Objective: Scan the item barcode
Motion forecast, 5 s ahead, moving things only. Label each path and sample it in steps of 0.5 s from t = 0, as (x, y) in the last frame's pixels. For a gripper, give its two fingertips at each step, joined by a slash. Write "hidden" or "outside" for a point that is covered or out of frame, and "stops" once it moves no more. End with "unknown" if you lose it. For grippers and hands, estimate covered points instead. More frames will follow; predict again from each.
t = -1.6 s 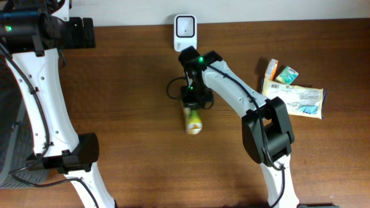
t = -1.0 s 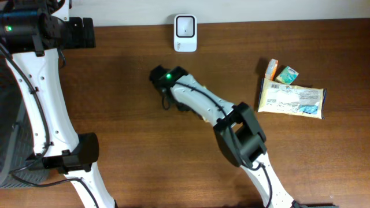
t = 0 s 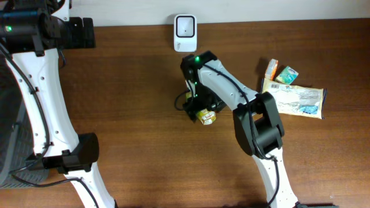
green and yellow drink pouch: (200, 107) (193, 95) (187, 83) (186, 71) (194, 57) (199, 27) (197, 15) (195, 18) (194, 18) hidden hidden
robot's right gripper: (195, 122)/(216, 113) (207, 113)/(211, 111) (194, 107)/(198, 106) (190, 73)/(192, 74) (194, 63)/(196, 63) (203, 24)/(204, 23) (204, 24)/(204, 23) (203, 22)/(203, 21) (202, 22)/(202, 21) (202, 22)/(202, 21) (206, 29)/(206, 28)

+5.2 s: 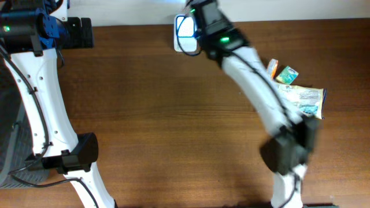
green and yellow drink pouch: hidden (251, 80) (246, 88) (242, 97) (247, 101) (253, 100) stops
robot's right gripper: (214, 23)/(215, 23) (252, 75)/(253, 75) (242, 94)/(250, 94) (227, 84)/(236, 84) (231, 101)/(242, 101) (247, 77)/(260, 78) (281, 45)/(323, 48) (288, 23)/(331, 27) (295, 22)/(338, 27) (286, 97)/(320, 98) (272, 117)/(302, 116)

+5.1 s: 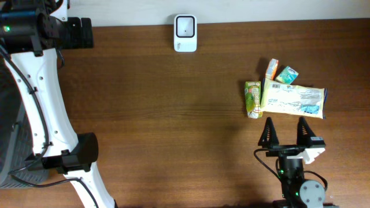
robot's left gripper: (50, 37)/(88, 35) (50, 37)/(88, 36) (50, 37)/(88, 35) (52, 42)/(89, 40) (48, 67)/(87, 63) (62, 116)/(100, 111) (81, 131)/(112, 125) (82, 131)/(113, 126) (81, 136)/(112, 130) stops
robot's right gripper: (269, 118)/(298, 117) (261, 124)/(289, 125) stops

